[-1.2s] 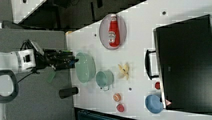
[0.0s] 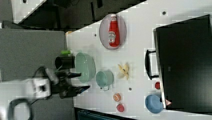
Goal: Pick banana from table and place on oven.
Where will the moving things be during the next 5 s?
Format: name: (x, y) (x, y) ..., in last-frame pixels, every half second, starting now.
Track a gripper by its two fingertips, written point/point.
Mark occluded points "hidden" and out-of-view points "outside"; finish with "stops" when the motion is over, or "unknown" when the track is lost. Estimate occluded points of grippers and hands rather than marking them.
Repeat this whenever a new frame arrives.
yellow peeled banana toy: (124, 71) (124, 71) (124, 71) (123, 71) (122, 70) (119, 67) (103, 64) (78, 62) (81, 61) (109, 64) (147, 67)
black robot gripper: (81, 75)/(90, 87) (103, 71)/(111, 81) (112, 71)/(120, 79) (117, 72)/(125, 79) (120, 72)/(128, 78) (117, 68)/(124, 73) (101, 66)/(108, 71) (76, 65)/(84, 70) (78, 64)/(88, 70) (105, 67)/(115, 75) (143, 72)/(153, 81)

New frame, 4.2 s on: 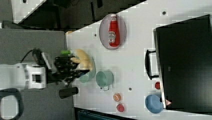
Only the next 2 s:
yellow peeled banana toy: (82, 61) (121, 65) (159, 68) (185, 71) (189, 71)
black robot gripper: (79, 64)/(89, 70) (117, 69)/(127, 77) (155, 73)/(165, 83) (174, 73)/(185, 85) (172, 69)/(183, 83)

